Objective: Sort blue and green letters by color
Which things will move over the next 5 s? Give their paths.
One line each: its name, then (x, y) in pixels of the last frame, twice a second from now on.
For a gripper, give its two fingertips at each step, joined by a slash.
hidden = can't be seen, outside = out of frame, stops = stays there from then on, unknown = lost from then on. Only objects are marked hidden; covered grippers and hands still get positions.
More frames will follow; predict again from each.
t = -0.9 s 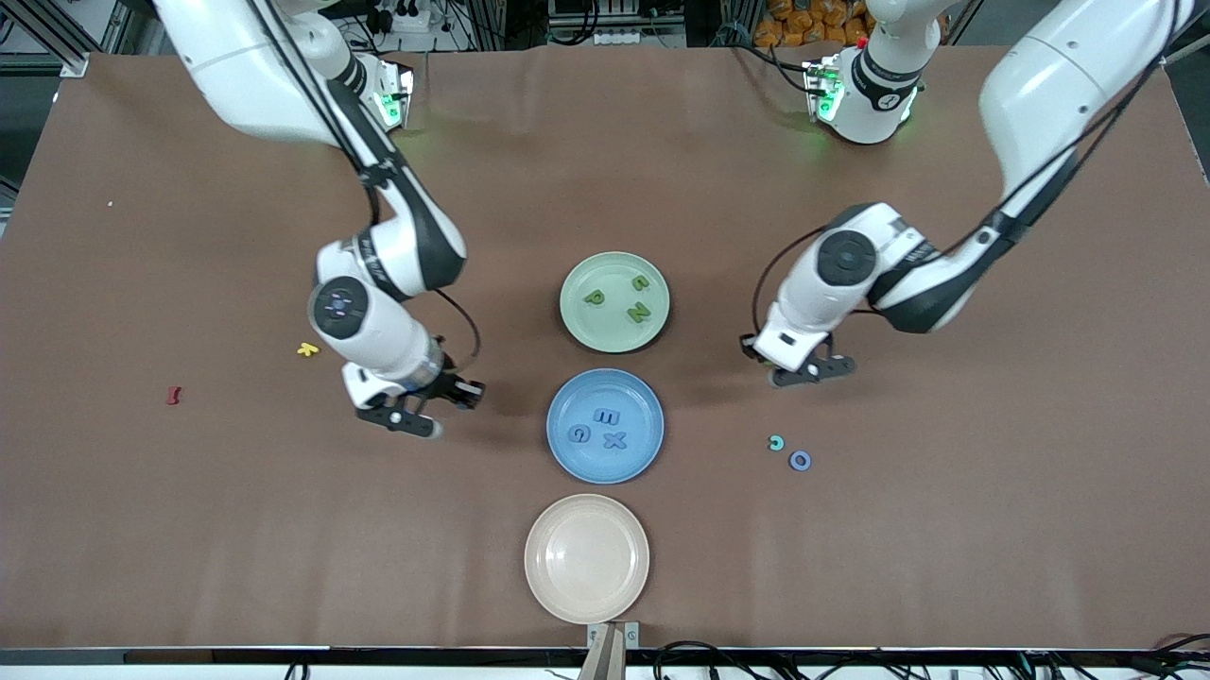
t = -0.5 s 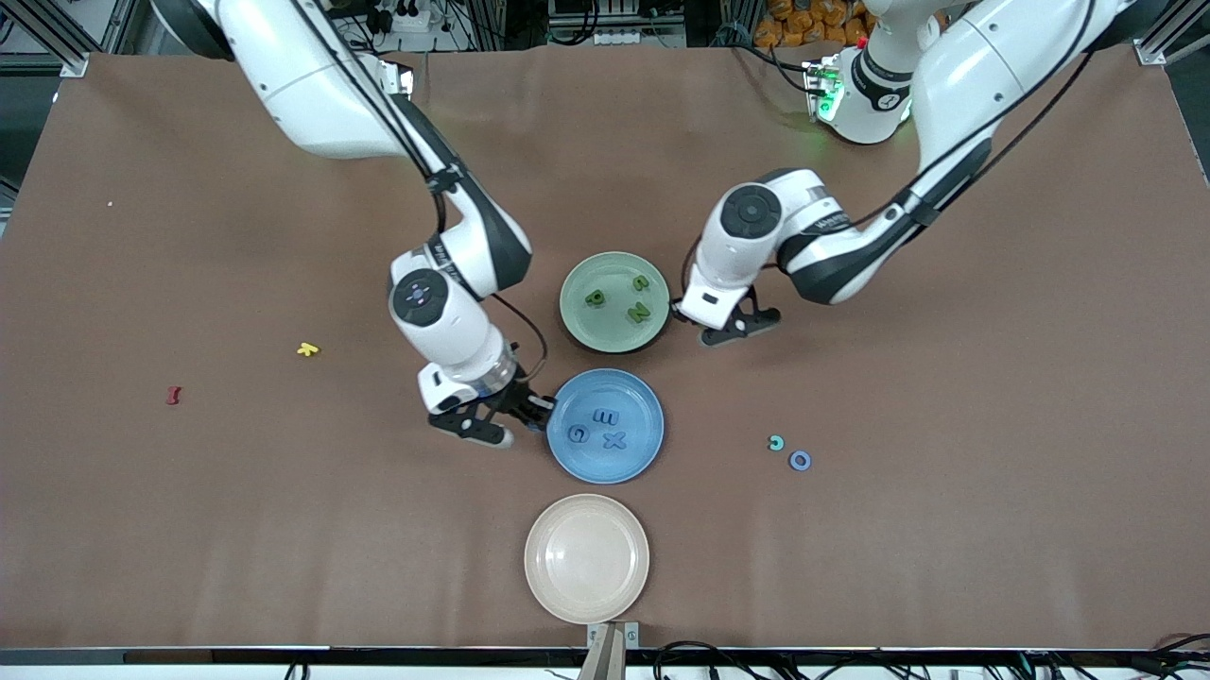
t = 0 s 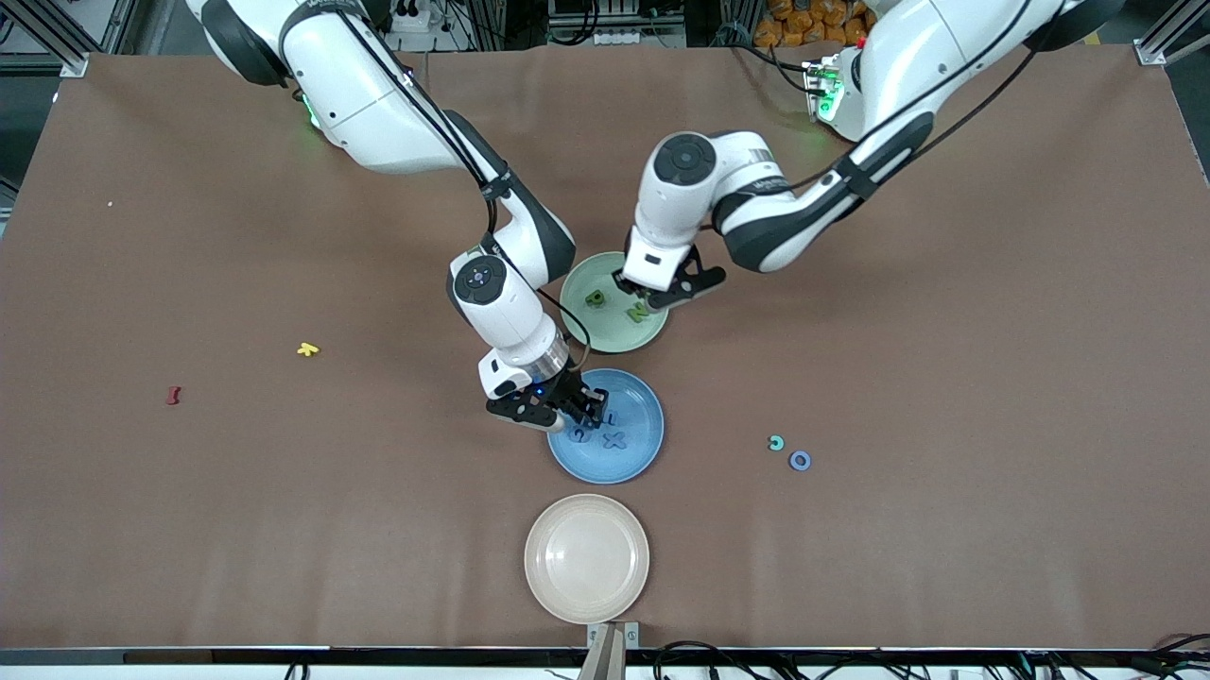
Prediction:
robot's left gripper: (637, 293)/(652, 287) (615, 291)/(659, 272) (635, 333)/(679, 307) (714, 380)/(752, 344) (790, 389)/(827, 351) (843, 385)/(889, 354) (894, 380)/(945, 355) (925, 338)/(983, 322) (950, 316)/(1012, 301) (995, 310)/(1065, 297) (1011, 275)/(1092, 273)
robot's right gripper: (582, 420)/(599, 424) (541, 417)/(584, 431) (437, 430)/(486, 441) (301, 446)/(356, 450) (181, 446)/(242, 446) (97, 382)/(169, 384) (68, 281)/(140, 288) (44, 257)/(115, 267) stops

